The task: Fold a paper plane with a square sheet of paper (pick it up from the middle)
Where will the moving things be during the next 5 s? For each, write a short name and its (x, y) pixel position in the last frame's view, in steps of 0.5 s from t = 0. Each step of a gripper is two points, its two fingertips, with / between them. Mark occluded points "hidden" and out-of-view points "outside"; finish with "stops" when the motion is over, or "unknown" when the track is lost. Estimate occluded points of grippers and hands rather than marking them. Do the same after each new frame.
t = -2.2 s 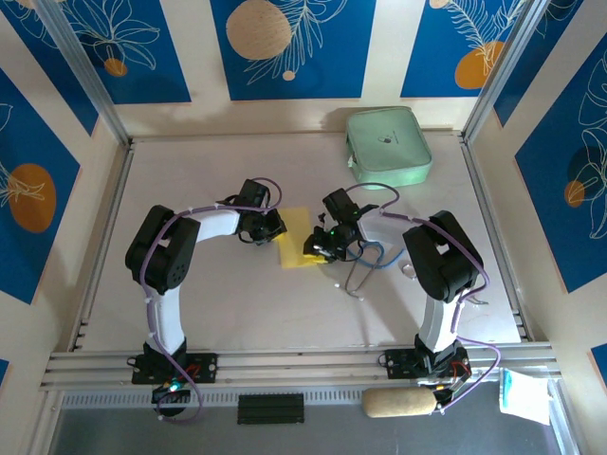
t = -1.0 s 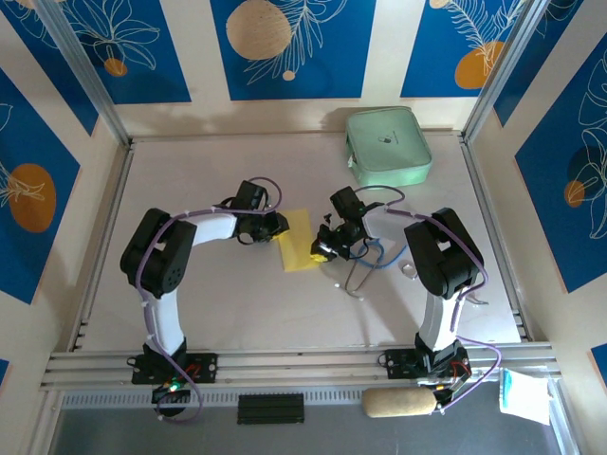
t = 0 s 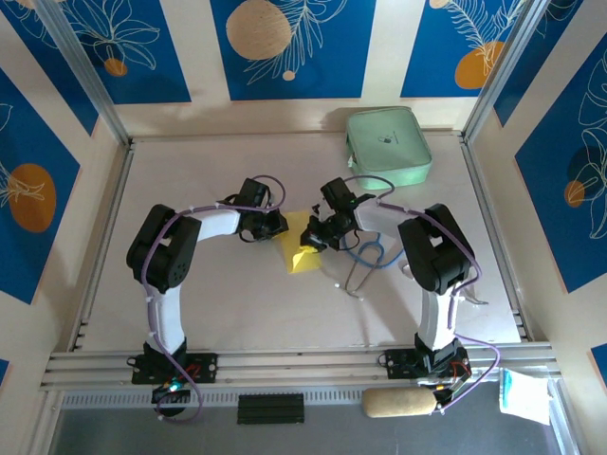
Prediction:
robot's right gripper: (302, 248)/(302, 248) (297, 246)/(297, 246) (295, 247)/(296, 247) (294, 248)/(295, 248) (294, 247)/(294, 247) (294, 247)/(295, 247) (295, 247)/(295, 247) (295, 247)/(295, 247) (295, 248)/(295, 248) (293, 247)/(297, 249) (289, 244)/(297, 249)

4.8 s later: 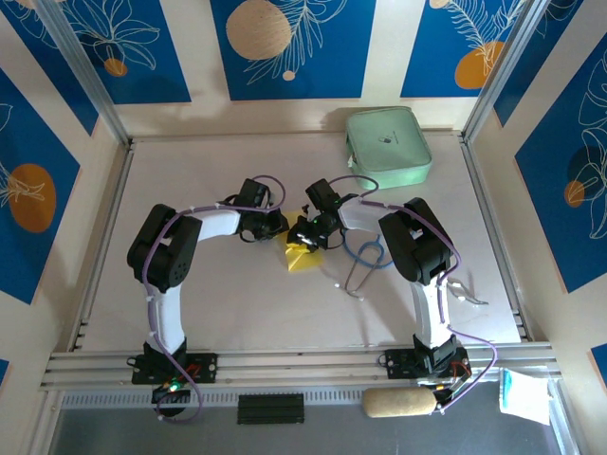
robot's left gripper: (285, 231)/(287, 230) (274, 220)/(277, 219) (281, 233)/(282, 233) (288, 242)/(288, 242) (288, 245)/(288, 245) (288, 245)/(288, 245) (290, 241)/(292, 241) (299, 252)/(303, 251) (297, 260)/(299, 259) (297, 262)/(298, 261) (290, 270)/(291, 270)
robot's right gripper: (291, 245)/(297, 249) (287, 243)/(298, 248) (295, 247)/(297, 248) (296, 247)/(297, 248) (297, 242)/(299, 243) (302, 238)/(304, 238) (308, 242)/(309, 242) stops

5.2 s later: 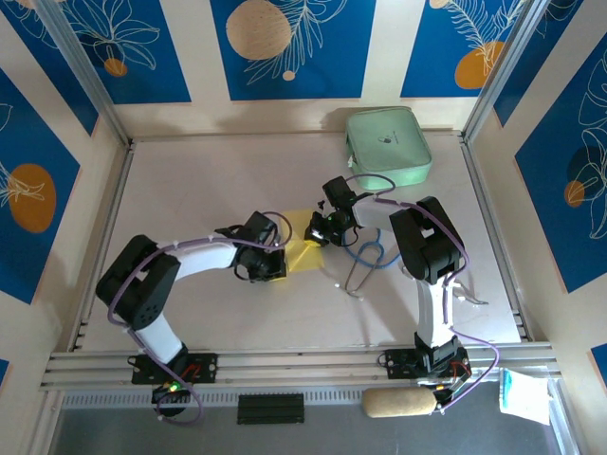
robot's left gripper: (284, 276)/(284, 276) (298, 254)/(298, 254) (293, 263)/(293, 263) (294, 263)/(294, 262) (294, 263)/(294, 263) (296, 261)/(296, 261) (296, 261)/(296, 261) (295, 246)/(301, 244) (295, 245)/(295, 245) stops
robot's right gripper: (308, 242)/(309, 243) (308, 242)/(309, 243) (306, 239)/(307, 239) (300, 250)/(301, 250) (302, 251)/(303, 251) (309, 241)/(310, 242) (324, 224)/(325, 224) (319, 220)/(326, 225) (316, 234)/(324, 239) (309, 236)/(317, 241) (308, 239)/(315, 244)

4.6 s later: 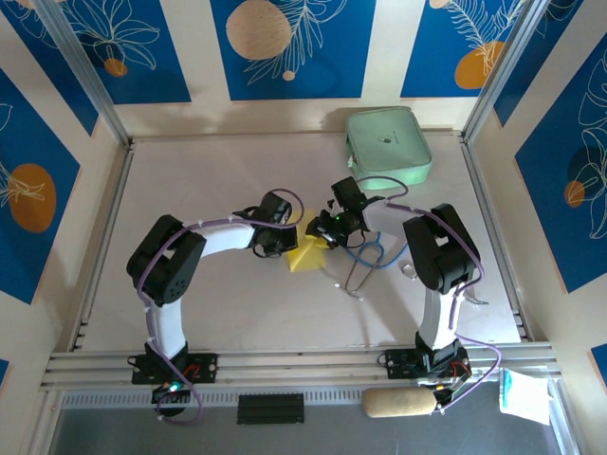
yellow sheet of paper: (304, 241) (304, 240) (305, 239) (304, 238) (295, 225) (291, 218) (283, 214) (271, 212) (258, 210) (244, 211) (252, 220)
robot's left gripper: (293, 246)/(293, 246) (293, 245)/(294, 245) (293, 245)/(294, 245) (293, 245)/(294, 244) (265, 236)/(281, 222) (277, 238)/(287, 222) (286, 230)/(290, 222) (287, 227)/(288, 224) (281, 233)/(281, 233) (240, 225)/(241, 225) (249, 232)/(251, 233)
robot's right gripper: (309, 237)/(317, 242) (307, 240)/(314, 244) (305, 240)/(310, 243) (306, 242)/(307, 243) (298, 223)/(298, 224) (293, 215)/(294, 215) (293, 212)/(293, 212) (294, 211)/(295, 212) (314, 204)/(323, 214) (337, 205)/(352, 214) (350, 206)/(365, 216)

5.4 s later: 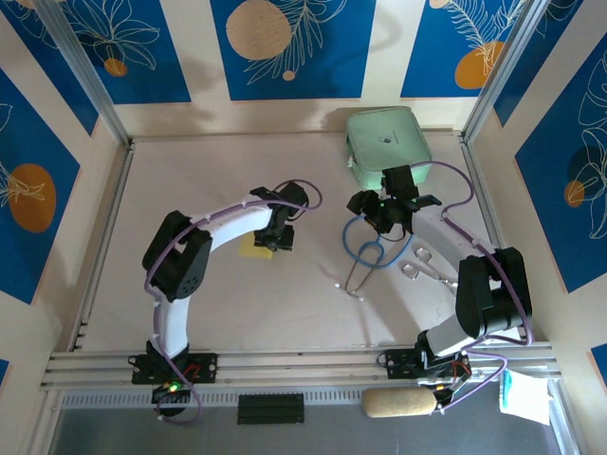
yellow sheet of paper: (257, 228) (259, 228) (260, 228) (266, 234) (283, 248) stops
robot's left gripper: (266, 243)/(282, 245) (219, 231)/(250, 219) (200, 247)/(228, 229) (209, 246)/(236, 229) (232, 245)/(255, 228) (249, 260)/(272, 243) (260, 264)/(277, 250) (265, 252)/(276, 245) (265, 253)/(276, 247) (266, 254)/(277, 248) (272, 258)/(281, 253)
robot's right gripper: (353, 208)/(368, 219) (302, 220)/(316, 226) (259, 233)/(272, 236) (268, 245)/(281, 245) (283, 244)/(296, 243) (287, 243)/(297, 245) (292, 246)/(301, 248) stops

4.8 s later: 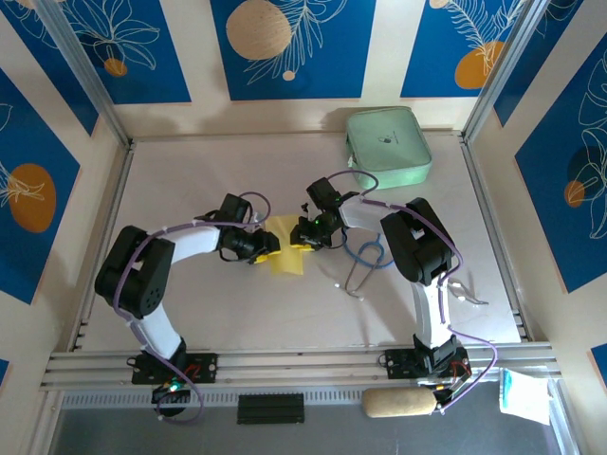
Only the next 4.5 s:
robot's left gripper: (270, 257)/(280, 252) (273, 258)/(281, 253) (271, 255)/(275, 251) (272, 251)/(273, 250) (273, 243)/(273, 243) (274, 240)/(274, 240) (275, 241)/(275, 241) (274, 241)/(275, 241) (274, 241)/(275, 241) (260, 246)/(269, 236)
robot's right gripper: (294, 246)/(301, 248) (294, 246)/(301, 248) (294, 246)/(301, 248) (292, 243)/(303, 246) (294, 235)/(308, 230) (285, 264)/(295, 248) (278, 269)/(287, 250) (280, 263)/(287, 249) (280, 254)/(283, 247) (283, 258)/(283, 258)

